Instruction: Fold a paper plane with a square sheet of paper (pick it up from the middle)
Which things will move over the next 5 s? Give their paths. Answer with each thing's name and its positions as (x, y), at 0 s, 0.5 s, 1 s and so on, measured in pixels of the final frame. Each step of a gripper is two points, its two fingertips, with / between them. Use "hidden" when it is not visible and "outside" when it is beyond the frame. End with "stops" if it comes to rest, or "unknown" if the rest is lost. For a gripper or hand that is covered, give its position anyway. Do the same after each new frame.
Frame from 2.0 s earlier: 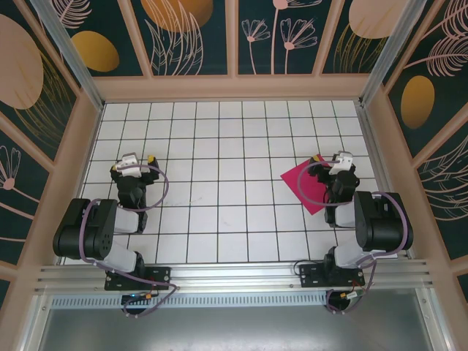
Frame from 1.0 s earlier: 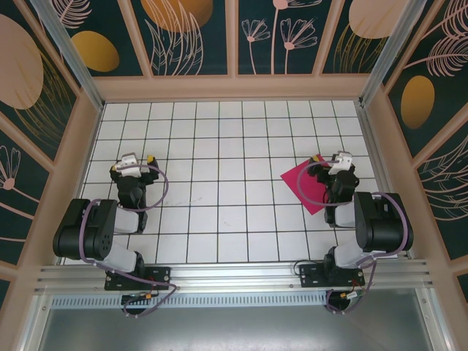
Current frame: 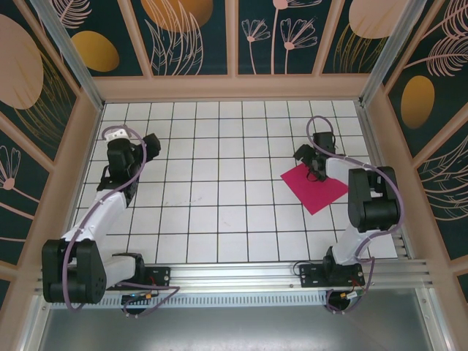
red square paper sheet: (315, 184) (293, 173) (254, 172) (255, 173) (256, 181) stops
robot's left gripper: (127, 148)/(150, 137) (140, 153)/(161, 143) (148, 155)/(168, 145) (152, 157)/(171, 148) (156, 157)/(174, 146) (154, 152)/(172, 141) (152, 153)/(172, 143) (152, 153)/(172, 143) (152, 153)/(172, 143) (153, 153)/(172, 143) (157, 156)/(175, 145)
robot's right gripper: (301, 156)/(317, 170) (276, 147)/(293, 159) (229, 156)/(248, 158) (229, 150)/(246, 153) (225, 172)/(241, 171) (238, 171)/(262, 171) (242, 181)/(266, 181) (246, 184)/(266, 184) (245, 183)/(266, 183) (245, 189)/(269, 188) (251, 187)/(264, 187)

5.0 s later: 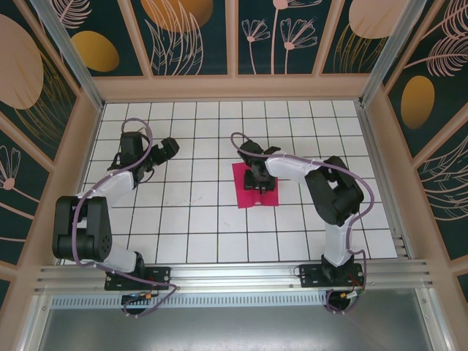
red square paper sheet: (256, 184) (229, 171) (232, 170) (237, 171) (238, 171) (238, 171) (236, 170) (236, 170) (237, 170) (237, 170) (245, 166)
robot's left gripper: (157, 156)/(175, 145) (176, 161)/(187, 152) (193, 160)/(201, 154) (207, 165)/(215, 159) (219, 170)/(226, 165) (225, 171)/(230, 169) (224, 171)/(229, 168) (224, 169)/(229, 167) (227, 170)/(230, 168) (229, 168)/(229, 168) (243, 160)/(244, 160)
robot's right gripper: (251, 187)/(264, 187) (229, 171)/(231, 172) (235, 173)/(239, 174) (240, 173)/(252, 177) (241, 174)/(253, 177) (240, 175)/(251, 178) (240, 174)/(250, 178) (241, 175)/(251, 178) (240, 174)/(250, 178) (252, 163)/(261, 167) (261, 166)/(268, 170)

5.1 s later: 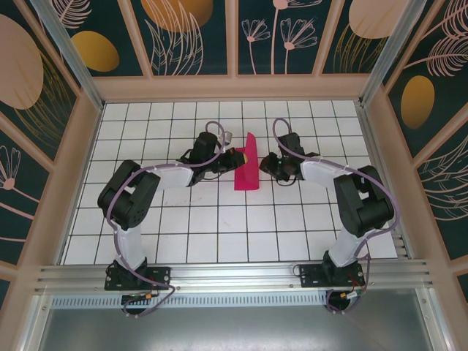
robot's left gripper: (245, 160)/(246, 159) (249, 160)/(249, 159) (246, 162)/(246, 162) (235, 168)/(236, 167) (235, 167)/(235, 167) (227, 162)/(231, 161) (222, 160)/(227, 159) (221, 160)/(225, 158) (221, 158)/(226, 157) (224, 158)/(228, 157) (232, 163)/(235, 162)
robot's right gripper: (262, 167)/(268, 171) (256, 173)/(260, 176) (264, 167)/(272, 172) (250, 163)/(261, 169) (245, 166)/(255, 170) (247, 168)/(255, 171) stops

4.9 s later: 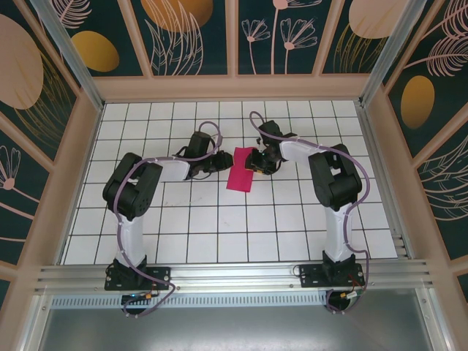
robot's right gripper: (248, 169)/(256, 172) (248, 169)/(255, 172) (248, 170)/(255, 172) (248, 169)/(255, 171) (251, 165)/(257, 167) (245, 163)/(246, 164) (247, 169)/(248, 169) (257, 172)/(258, 172) (247, 161)/(248, 162) (256, 164)/(256, 164) (245, 154)/(245, 154)

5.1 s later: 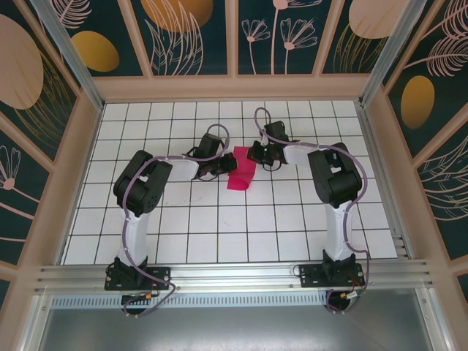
robot's right gripper: (248, 156)/(249, 156) (264, 149)/(264, 149) (247, 152)/(247, 152) (256, 147)/(256, 147) (256, 151)/(256, 151) (245, 171)/(246, 171) (248, 179)/(248, 180) (242, 182)/(242, 182) (243, 188)/(244, 188) (247, 193)/(248, 193) (246, 180)/(246, 180)

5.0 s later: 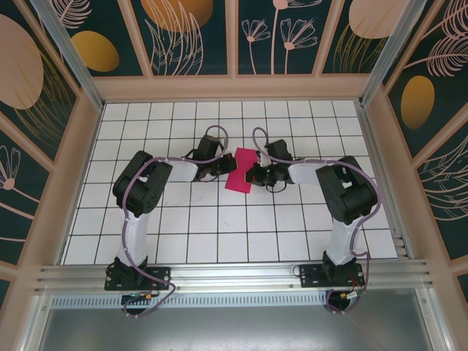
red square paper sheet: (242, 170) (238, 170) (229, 174) (229, 175) (229, 175) (229, 175) (229, 175) (230, 173) (232, 170) stops
robot's left gripper: (234, 166)/(235, 166) (228, 166)/(231, 165) (216, 171)/(218, 170) (227, 174)/(228, 174) (233, 184)/(234, 184) stops
robot's right gripper: (246, 180)/(246, 180) (240, 183)/(240, 183) (236, 178)/(237, 178) (236, 176)/(236, 176) (238, 176)/(239, 176) (238, 176)/(238, 176) (239, 177)/(239, 177) (242, 170)/(242, 170) (248, 163)/(248, 163) (255, 154)/(255, 154) (264, 148)/(264, 148)

